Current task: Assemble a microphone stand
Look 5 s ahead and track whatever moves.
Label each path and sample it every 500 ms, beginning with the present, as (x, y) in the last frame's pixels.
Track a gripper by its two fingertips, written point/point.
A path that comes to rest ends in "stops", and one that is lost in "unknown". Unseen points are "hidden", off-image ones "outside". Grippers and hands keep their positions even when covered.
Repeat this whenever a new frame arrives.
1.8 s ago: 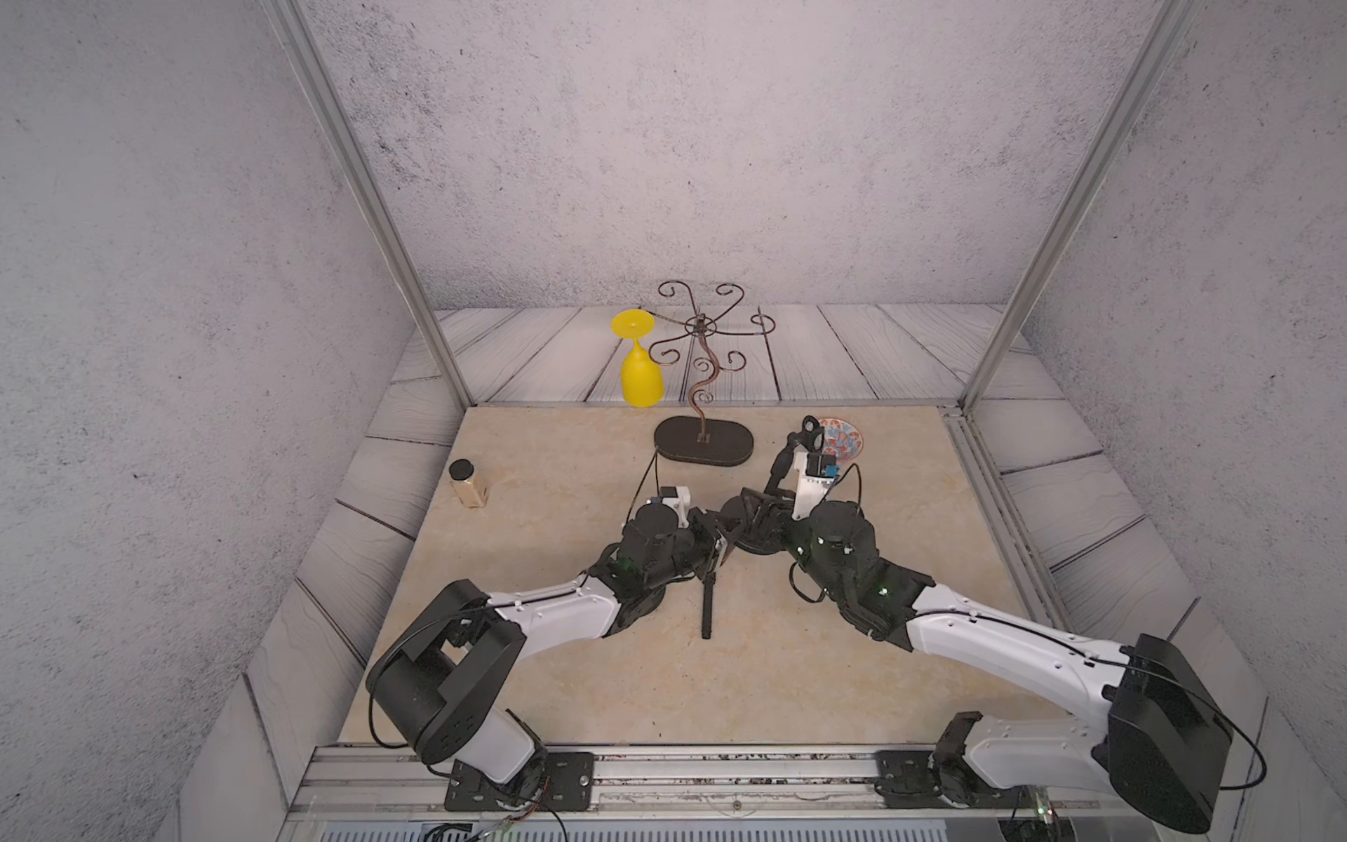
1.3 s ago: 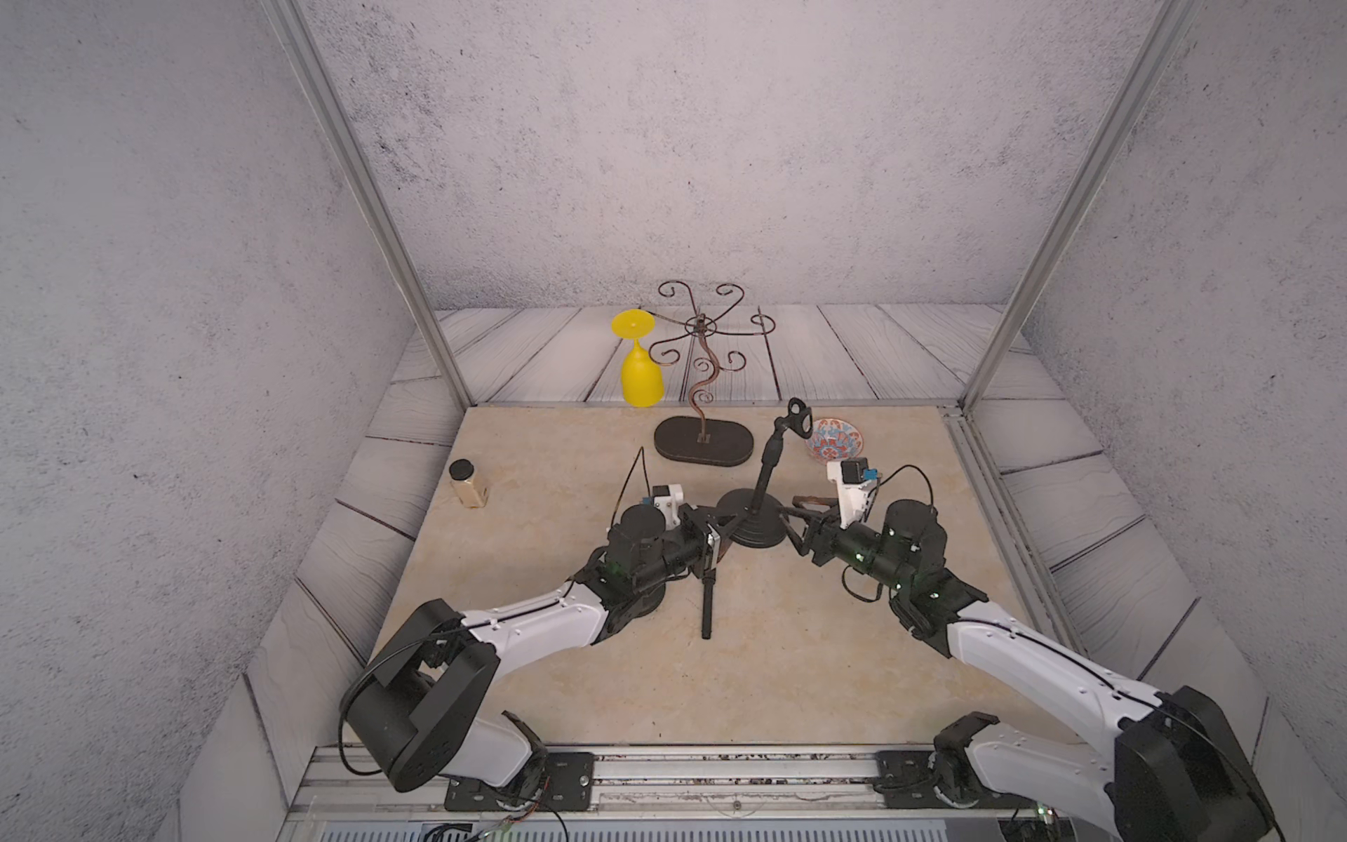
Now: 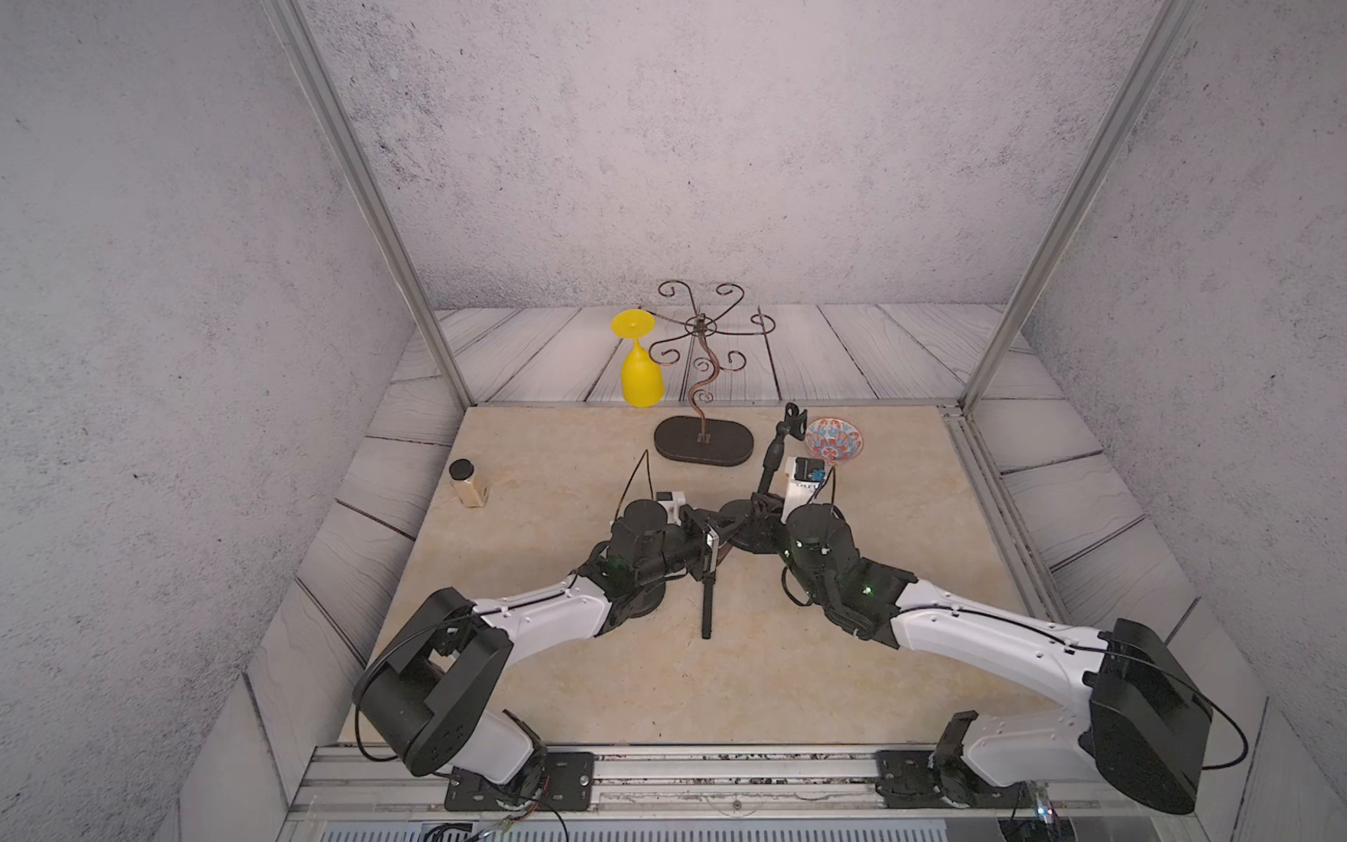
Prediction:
robot's right gripper: (753, 497)/(761, 497) (764, 499)/(789, 491) (755, 508)/(765, 498) (748, 500)/(752, 496) (739, 498)/(751, 498) (761, 498)/(783, 488) (741, 510)/(750, 499) (733, 504)/(739, 501) (723, 500)/(752, 498) (765, 499)/(783, 486) (741, 506)/(745, 500)

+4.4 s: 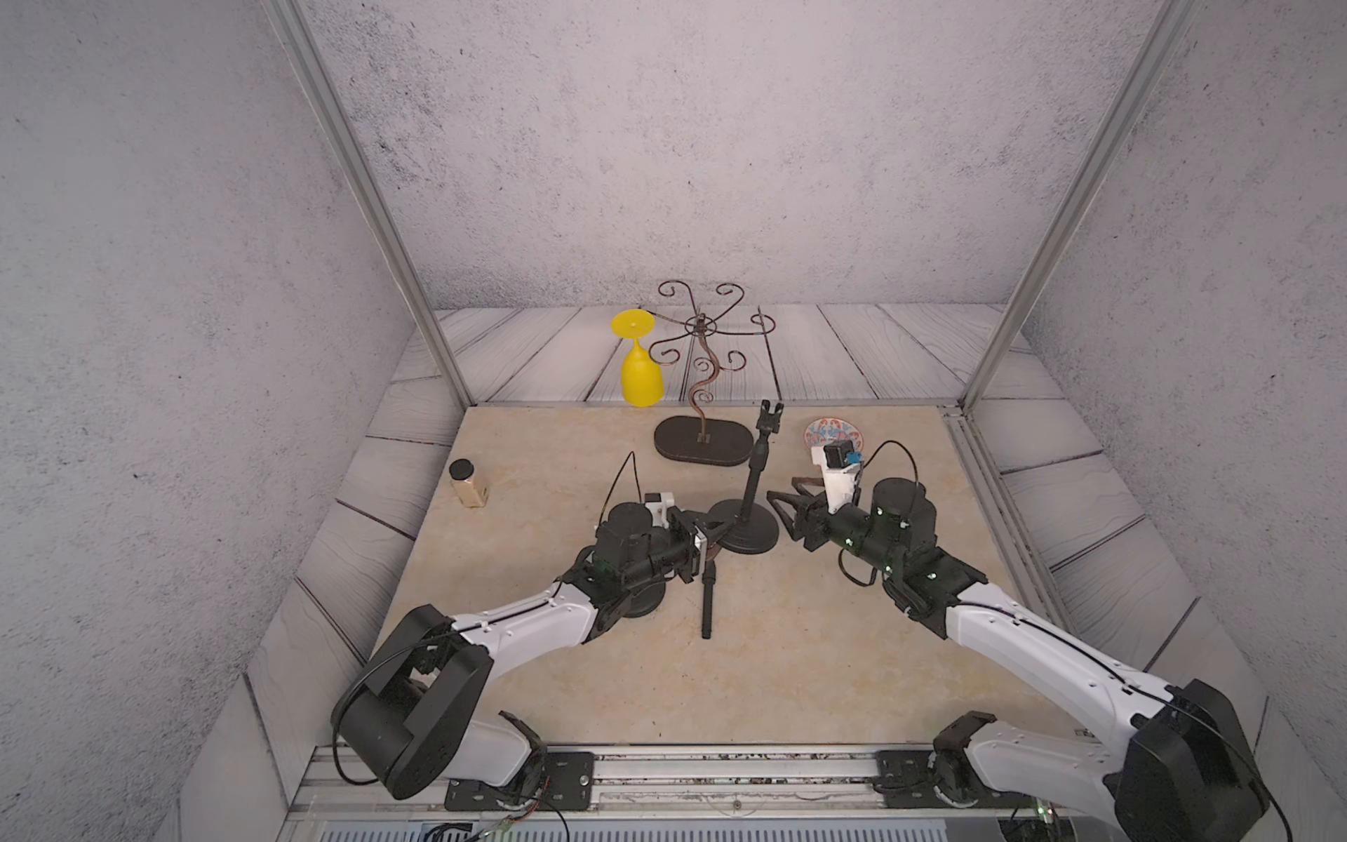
robot's right gripper: (767, 495)/(789, 484) (743, 507)/(750, 497) (736, 503)/(740, 500) (728, 494)/(744, 494) (753, 508)/(772, 495) (738, 503)/(744, 494) (736, 505)/(739, 501) (727, 494)/(736, 493) (753, 495)/(783, 485) (737, 509)/(747, 499) (730, 504)/(734, 502)

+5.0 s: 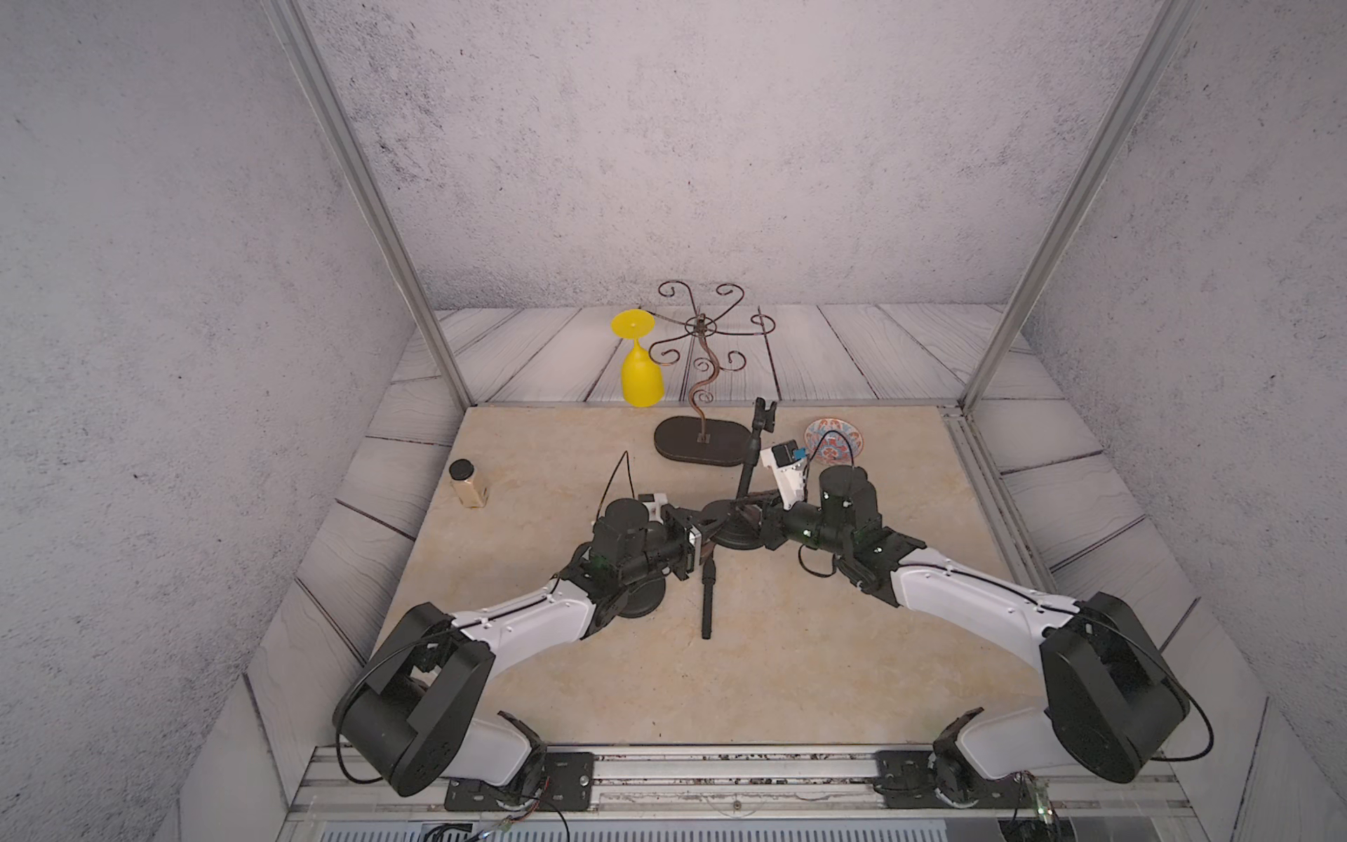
robot's right gripper: (730, 504)/(734, 502) (726, 501)/(748, 503) (762, 501)/(783, 498) (732, 512)/(741, 505) (723, 502)/(727, 500) (714, 503)/(744, 500) (750, 513)/(769, 502) (731, 500)/(737, 494) (721, 499)/(725, 497) (701, 498)/(725, 494) (734, 501)/(747, 492)

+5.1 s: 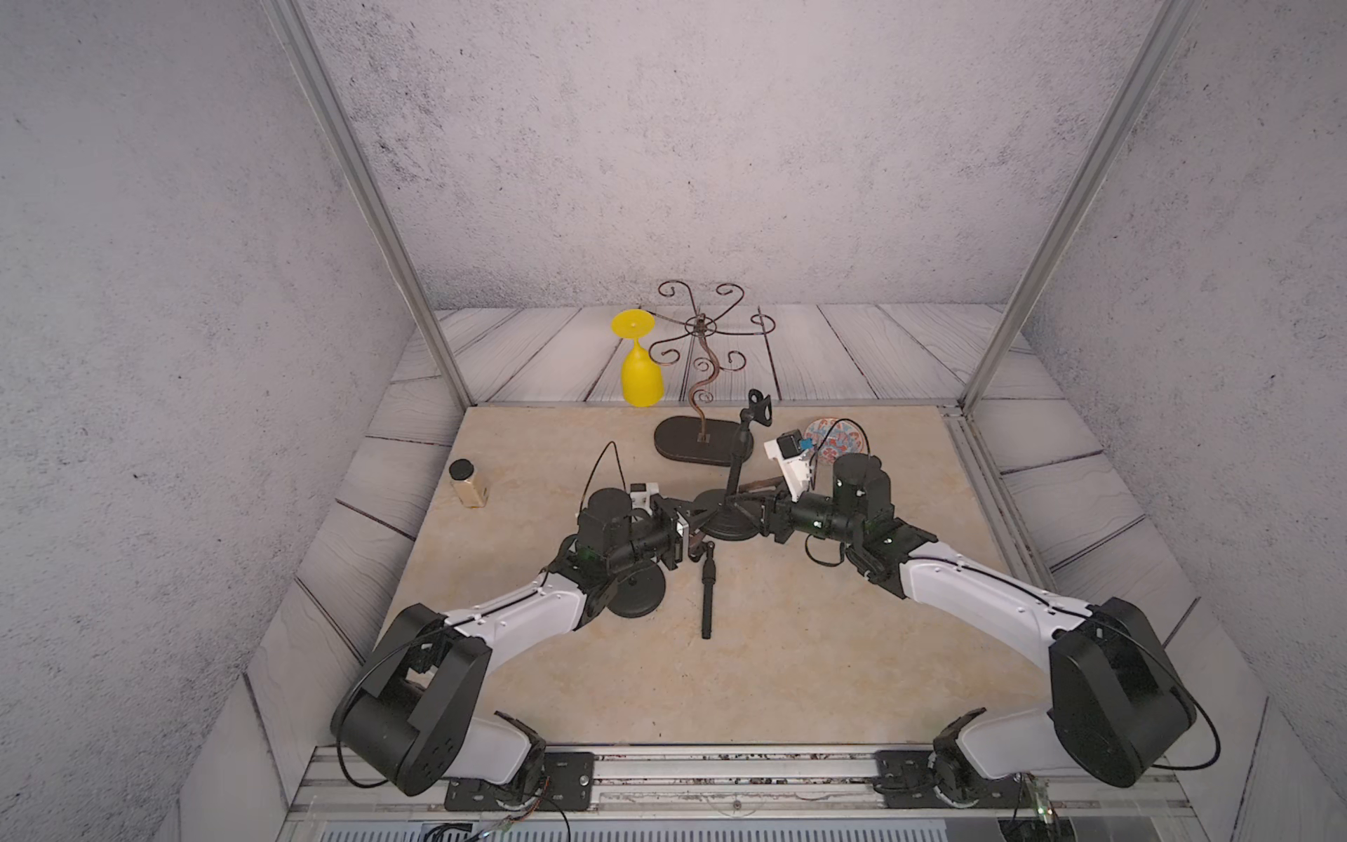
robot's right gripper: (728, 500)/(739, 491) (720, 496)/(723, 493) (712, 494)/(721, 494) (725, 504)/(746, 495) (719, 497)/(724, 490) (707, 494)/(712, 492) (697, 492)/(719, 493) (726, 495)/(743, 483) (709, 489)/(713, 485) (697, 484)/(704, 484) (699, 507)/(727, 496)

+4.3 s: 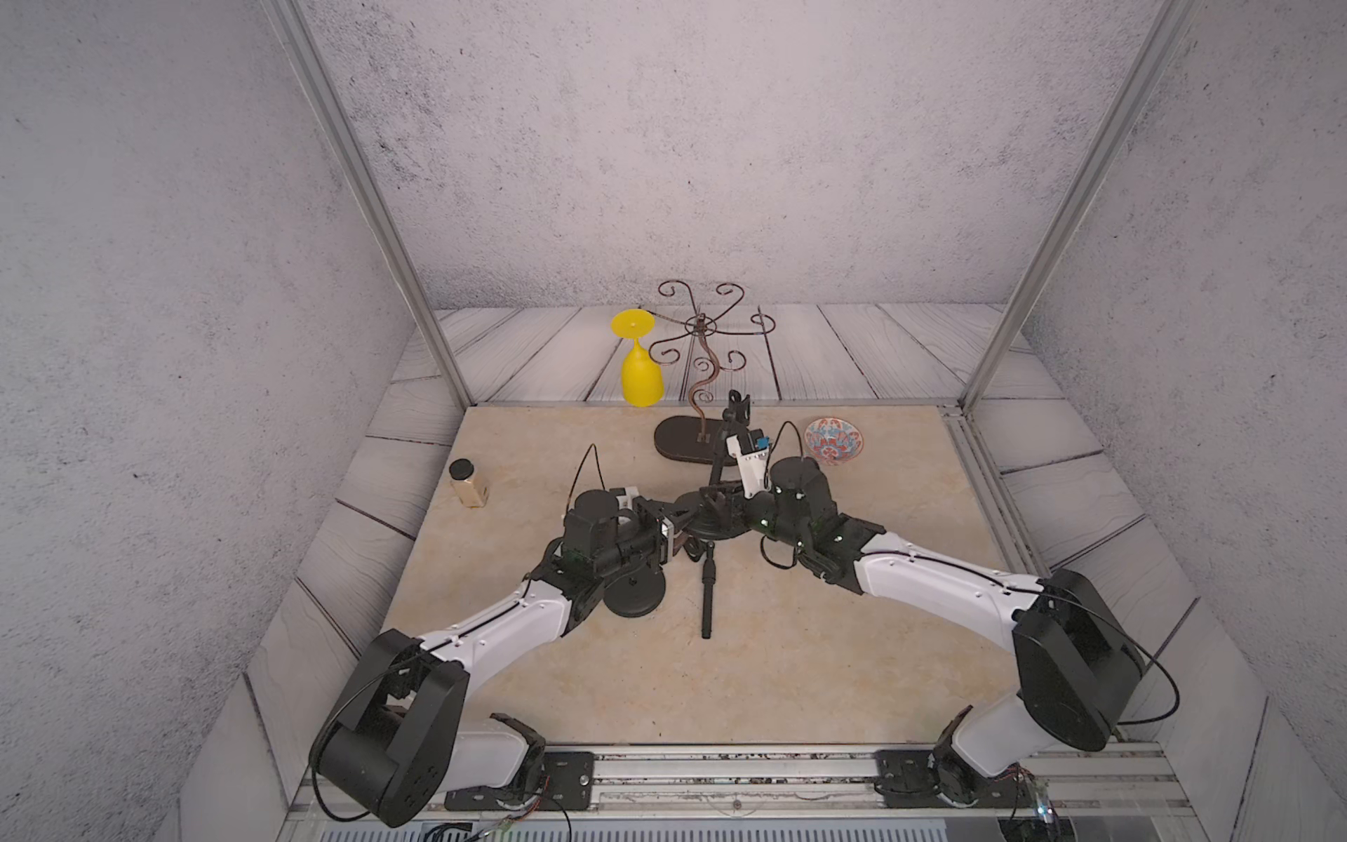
robot's right gripper: (699, 492)/(705, 490) (686, 496)/(714, 492) (721, 495)/(736, 483) (708, 494)/(711, 490) (697, 492)/(703, 490) (686, 508)/(715, 499) (705, 516)/(719, 501) (706, 498)/(712, 491) (695, 497)/(700, 494) (691, 495)/(707, 495) (712, 500)/(730, 490)

